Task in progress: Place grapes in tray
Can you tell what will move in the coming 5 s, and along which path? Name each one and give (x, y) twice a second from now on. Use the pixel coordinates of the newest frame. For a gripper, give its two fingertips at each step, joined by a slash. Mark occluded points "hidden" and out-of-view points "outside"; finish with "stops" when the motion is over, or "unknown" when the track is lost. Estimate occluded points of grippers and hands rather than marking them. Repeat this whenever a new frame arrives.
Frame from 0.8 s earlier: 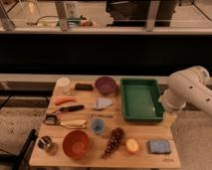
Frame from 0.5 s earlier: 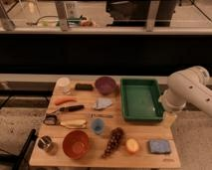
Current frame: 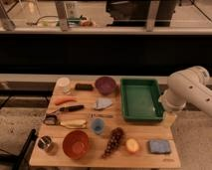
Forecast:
robot's right gripper: (166, 124)/(159, 100) (166, 124)/(159, 100) (165, 125)/(159, 100) (165, 125)/(159, 100) (165, 130)/(158, 105) (165, 135)/(155, 109) (164, 141)/(153, 115) (161, 146)/(149, 119) (157, 150)/(144, 122) (151, 154)/(138, 127) (144, 157)/(130, 130)

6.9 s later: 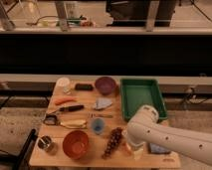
bunch of dark red grapes: (114, 142) (114, 142) (114, 142) (114, 142) (114, 142) (114, 143) (114, 143) (115, 144) (115, 144) stops
yellow-orange apple: (132, 146) (132, 146) (132, 146) (133, 146) (133, 146) (133, 148) (134, 148) (135, 149) (136, 150) (137, 150) (138, 151)
robot's right gripper: (136, 158)/(122, 133) (134, 157)/(122, 133) (133, 157)/(120, 133) (130, 157)/(118, 133) (126, 157)/(114, 133) (122, 157)/(110, 133) (119, 150)/(107, 128) (120, 152)/(108, 130) (118, 148)/(110, 134) (119, 149)/(111, 134) (116, 144)/(114, 141)

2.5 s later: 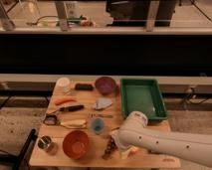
bunch of dark red grapes: (114, 143) (114, 143) (115, 144) (115, 144) (116, 145) (117, 145) (117, 146) (118, 146) (118, 147) stops
yellow-orange apple: (133, 148) (134, 148) (135, 149) (136, 150) (137, 150) (138, 151) (138, 152) (139, 152) (140, 153) (141, 154) (142, 154)
robot's right gripper: (122, 157)/(110, 133) (119, 150)/(107, 128) (120, 152)/(108, 130) (118, 148)/(110, 134) (119, 149)/(111, 134) (116, 144)/(114, 141) (117, 146)/(116, 143) (118, 148)/(117, 145) (118, 148)/(117, 145) (119, 149)/(118, 146) (120, 149)/(119, 146)

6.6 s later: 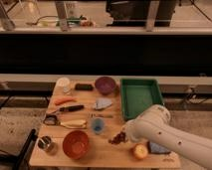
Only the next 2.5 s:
bunch of dark red grapes: (125, 136) (130, 118) (140, 100) (146, 92) (147, 91) (146, 101)
robot's right gripper: (124, 135)/(123, 132) (127, 119)/(126, 117) (138, 100)/(137, 98) (148, 93)/(146, 90) (145, 100)/(140, 85) (152, 102)/(144, 83)

